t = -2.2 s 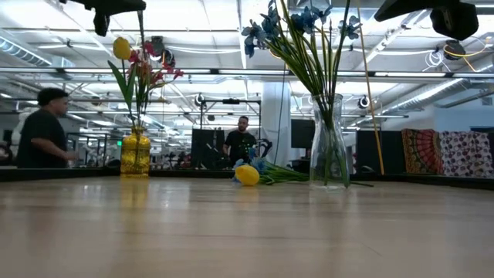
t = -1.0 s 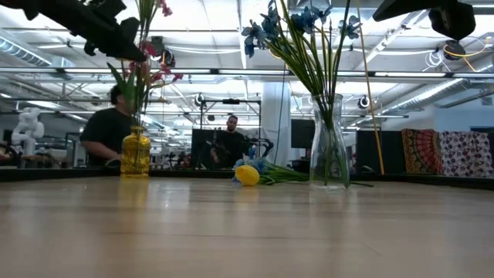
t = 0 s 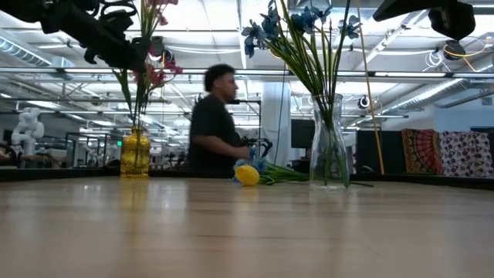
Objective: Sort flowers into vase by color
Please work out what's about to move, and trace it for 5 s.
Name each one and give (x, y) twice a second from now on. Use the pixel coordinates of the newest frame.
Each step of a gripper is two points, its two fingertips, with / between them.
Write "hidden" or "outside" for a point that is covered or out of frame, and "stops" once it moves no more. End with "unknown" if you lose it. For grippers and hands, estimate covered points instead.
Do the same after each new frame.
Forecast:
pink flower sprig: (148, 43) (154, 61) (156, 77) (158, 83) stops
robot's left gripper: (145, 69)/(145, 69) (148, 91)/(148, 91) (145, 108)/(146, 108) (153, 110)/(154, 110) (151, 116)/(152, 115) (148, 116)/(154, 115) (140, 102)/(146, 99) (139, 85)/(142, 80) (140, 83)/(141, 76) (141, 105)/(138, 100) (140, 107)/(137, 102)
robot's right gripper: (376, 20)/(376, 20) (376, 20)/(376, 20) (376, 20)/(376, 20) (376, 20)/(376, 20) (376, 20)/(376, 20) (375, 20)/(375, 20) (375, 20)/(375, 20) (377, 26)/(377, 26) (363, 42)/(363, 42) (337, 62)/(337, 62) (317, 108)/(317, 108)

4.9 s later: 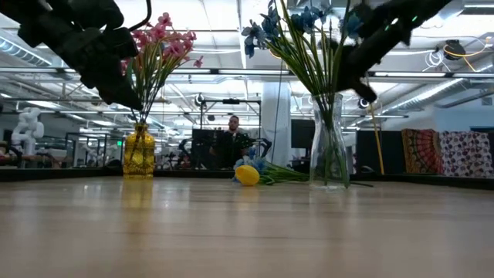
blue flower sprig: (284, 172) (284, 172) (284, 172) (284, 172) (284, 172) (284, 172) (290, 161) (312, 108) (341, 35) (350, 7) (348, 13)
robot's left gripper: (140, 108)/(138, 103) (132, 113)/(128, 105) (130, 118)/(126, 112) (137, 117)/(134, 112) (138, 117)/(137, 112) stops
robot's right gripper: (318, 97)/(318, 97) (314, 147)/(314, 147) (307, 156)/(309, 157) (306, 181)/(309, 182) (303, 167)/(307, 168) (297, 179)/(300, 180) (312, 187)/(312, 187) (326, 133)/(326, 133) (370, 52)/(370, 53) (352, 9)/(352, 10) (349, 11)/(348, 11)

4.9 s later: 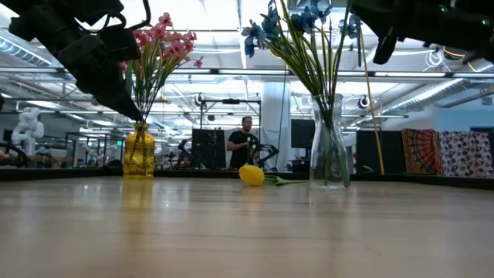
blue flower sprig: (352, 12) (333, 18) (316, 31) (312, 47) (320, 57) (321, 61) (322, 66) (329, 72) (335, 76) stops
clear glass vase: (329, 143) (329, 143) (329, 143) (333, 143) (338, 143) (340, 143) stops
robot's right gripper: (349, 8)/(349, 8) (333, 21)/(333, 21) (312, 31)/(312, 31) (312, 51)/(312, 51) (319, 48)/(319, 48) (318, 57)/(318, 57) (318, 63)/(318, 65) (325, 51)/(322, 58) (339, 65)/(336, 72) (348, 55)/(345, 62) (359, 49)/(357, 56)

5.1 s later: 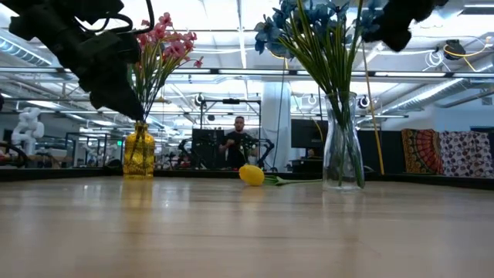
yellow tulip: (272, 178) (272, 178) (272, 178) (272, 178) (272, 178) (222, 165) (171, 152) (138, 142) (174, 145) (210, 147) (223, 158)
robot's left gripper: (142, 118)/(143, 113) (179, 120)/(183, 117) (207, 147)/(215, 146) (251, 152)/(260, 151) (271, 171)/(280, 171) (264, 186)/(272, 186) (202, 171)/(202, 171) (108, 137)/(108, 137) (106, 135)/(106, 135) (204, 129)/(198, 131) (213, 124)/(203, 129)
robot's right gripper: (366, 35)/(363, 44) (394, 62)/(397, 66) (402, 68)/(405, 71) (402, 68)/(405, 71) (402, 68)/(405, 71) (402, 68)/(405, 71) (402, 68)/(405, 71) (400, 67)/(402, 70) (396, 65)/(399, 68) (393, 63)/(395, 66) (393, 63)/(395, 66)

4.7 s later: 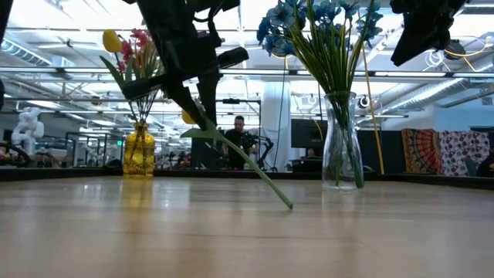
yellow tulip: (225, 148) (222, 164) (220, 180) (219, 187) (219, 187) (219, 187) (203, 160) (183, 126) (162, 92) (161, 66) (179, 61)
robot's left gripper: (212, 125)/(204, 129) (214, 123)/(201, 130) (199, 123)/(188, 132) (167, 112)/(173, 115) (174, 116)/(199, 110) (194, 168)/(221, 162) (190, 186)/(216, 183) (184, 188)/(186, 188) (163, 108)/(164, 108) (174, 51)/(174, 51) (189, 60)/(189, 60)
robot's right gripper: (393, 63)/(395, 66) (393, 63)/(396, 67) (407, 73)/(414, 75) (410, 104)/(416, 106) (390, 118)/(390, 118) (382, 118)/(382, 118) stops

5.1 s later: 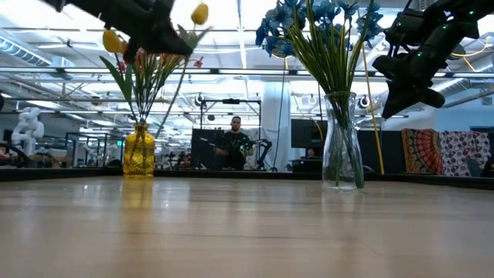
pink flower sprig: (158, 83) (158, 83) (159, 83) (160, 83) (162, 83) (164, 83) (167, 83) stops
yellow tulip: (184, 60) (145, 31) (147, 37) (149, 43) (148, 48) (147, 53) (148, 57) (152, 61) (156, 65) (158, 72) (157, 82)
yellow glass vase: (139, 151) (139, 151) (139, 151) (140, 151) (144, 152) (148, 153) (151, 153) (153, 153) stops
robot's left gripper: (190, 52)/(190, 52) (151, 12)/(151, 12) (146, 22)/(146, 22) (152, 34)/(152, 34) (151, 39)/(151, 39) (146, 35)/(146, 35) (146, 40)/(146, 40) (151, 45)/(151, 45) (153, 39)/(153, 39) (160, 55)/(160, 55) (155, 85)/(155, 85)

